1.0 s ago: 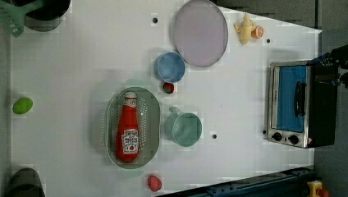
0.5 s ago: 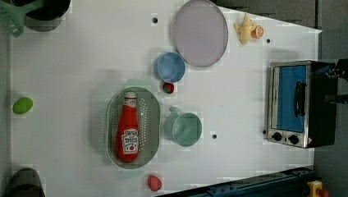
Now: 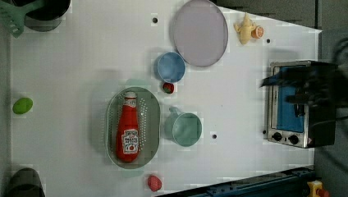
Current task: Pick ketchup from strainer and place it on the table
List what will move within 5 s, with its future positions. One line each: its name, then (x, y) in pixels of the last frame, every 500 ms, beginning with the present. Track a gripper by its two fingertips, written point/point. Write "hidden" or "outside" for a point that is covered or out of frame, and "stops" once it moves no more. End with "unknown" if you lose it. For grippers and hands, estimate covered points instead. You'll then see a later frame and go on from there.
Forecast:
red ketchup bottle: (128, 130) (128, 130) (128, 130) (128, 130) (128, 129) (130, 127) (148, 114) (168, 100) (193, 83) (245, 61) (278, 76)
black two-finger gripper: (260, 85)/(285, 100) (171, 133)/(186, 134) (132, 142)/(147, 144) (117, 145)/(136, 145) (114, 139)/(136, 139) (118, 133)/(138, 134) (135, 120)/(156, 122) (153, 106)/(175, 108) (178, 89)/(201, 92) (233, 66)/(254, 72) (269, 75)/(287, 83)

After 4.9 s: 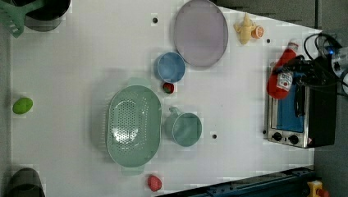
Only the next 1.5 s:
red ketchup bottle: (283, 72) (263, 89) (233, 98) (225, 102)
black two-finger gripper: (273, 71)/(293, 79) (253, 90)/(271, 97) (230, 97)/(246, 105) (238, 83)/(255, 91)

